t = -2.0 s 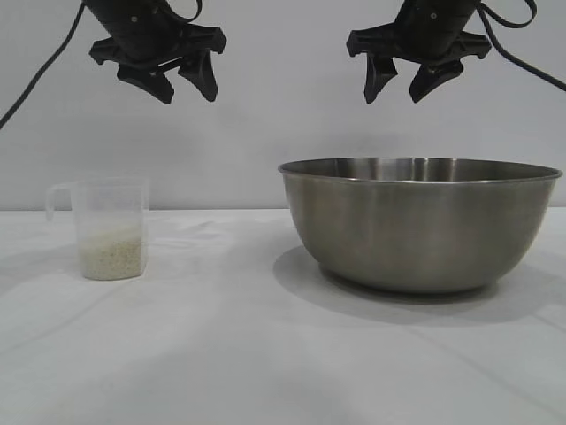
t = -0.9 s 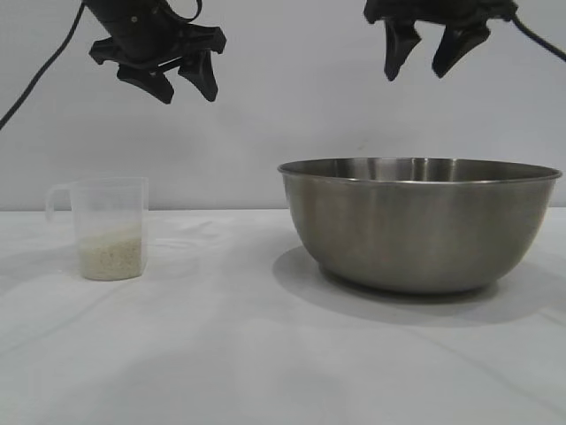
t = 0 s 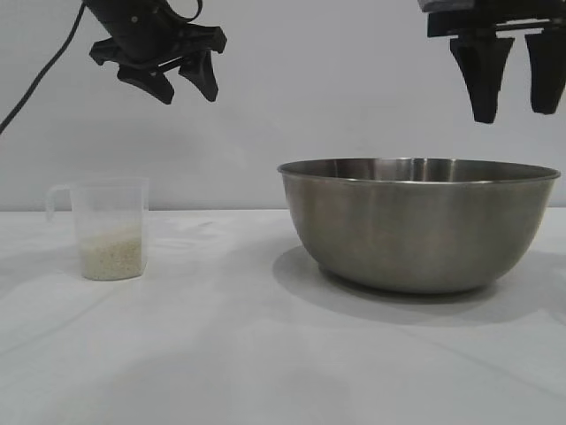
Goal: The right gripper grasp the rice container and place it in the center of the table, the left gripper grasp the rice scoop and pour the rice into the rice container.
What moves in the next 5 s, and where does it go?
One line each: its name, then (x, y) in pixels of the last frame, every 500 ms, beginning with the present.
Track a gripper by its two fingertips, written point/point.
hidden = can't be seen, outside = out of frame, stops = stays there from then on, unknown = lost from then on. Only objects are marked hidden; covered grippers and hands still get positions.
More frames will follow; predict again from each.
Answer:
stainless steel bowl: (419, 223) (419, 223) (419, 223) (376, 224) (354, 224) (348, 225) stops
left gripper: (168, 103)/(212, 100) (169, 104)/(213, 102) (169, 106)/(213, 103) (169, 106)/(213, 103) (169, 107)/(213, 103) (169, 107)/(214, 103) (169, 103)/(213, 99) (168, 98)/(213, 95) (168, 93)/(212, 90) (154, 76)/(200, 75) (107, 31)/(158, 33)
right gripper: (485, 122)/(544, 112) (501, 174)/(561, 168) (517, 198)/(537, 195) (481, 198)/(496, 194) (449, 177)/(484, 175) (424, 146)/(493, 145) outside outside outside outside outside

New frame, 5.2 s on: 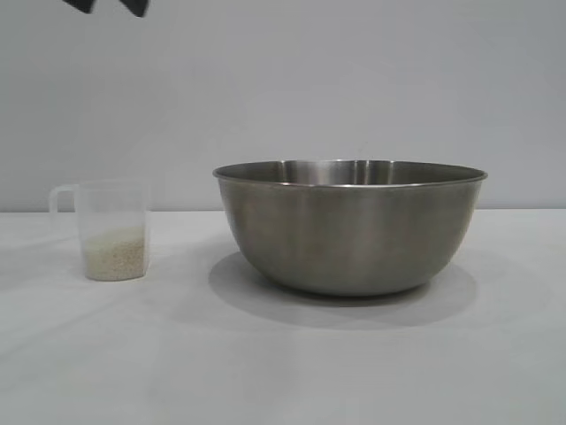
clear plastic measuring cup: (108, 228) (108, 228) (108, 228) (108, 228) (108, 228) (108, 228) (114, 228) (132, 227) (137, 226) (128, 225) (144, 195)
left gripper: (88, 12)/(141, 16) (27, 45)/(72, 36) (12, 109)/(20, 66) (27, 186)/(43, 152) (37, 228)/(53, 200) (48, 248)/(67, 220) (71, 238)/(96, 214) (95, 225)/(123, 207) (110, 217)/(132, 206) (118, 208)/(129, 209) (126, 159)/(141, 178)

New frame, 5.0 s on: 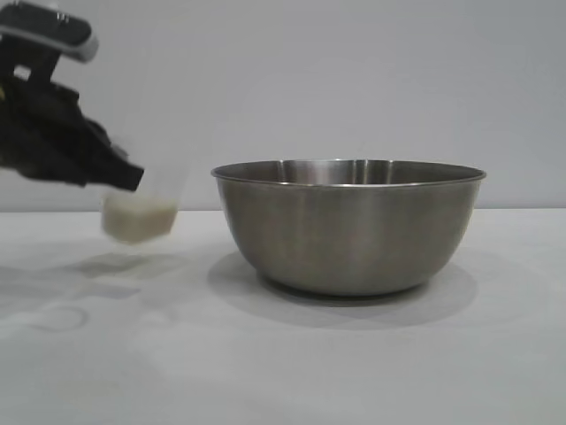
clear plastic measuring cup: (144, 195) (198, 100) (256, 86) (292, 104) (309, 91) (231, 83) (126, 81) (122, 131) (117, 181) (114, 229) (127, 230)
left gripper: (126, 159)/(141, 178) (188, 56)/(191, 67) (271, 37)/(273, 25) (331, 58)/(339, 46) (351, 43)/(358, 31) (256, 39)/(264, 32) (128, 45)/(137, 45) (117, 94)/(127, 94) (107, 144)/(116, 142) (94, 193)/(104, 190) (37, 247)/(47, 236)

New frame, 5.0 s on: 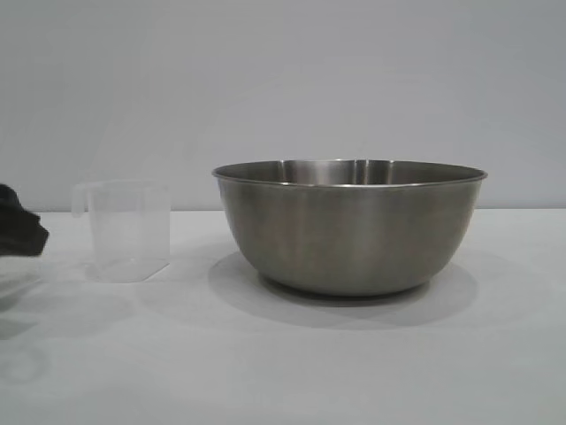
left gripper: (37, 247)/(47, 236) (8, 84)/(17, 52) outside outside outside outside outside outside outside outside outside

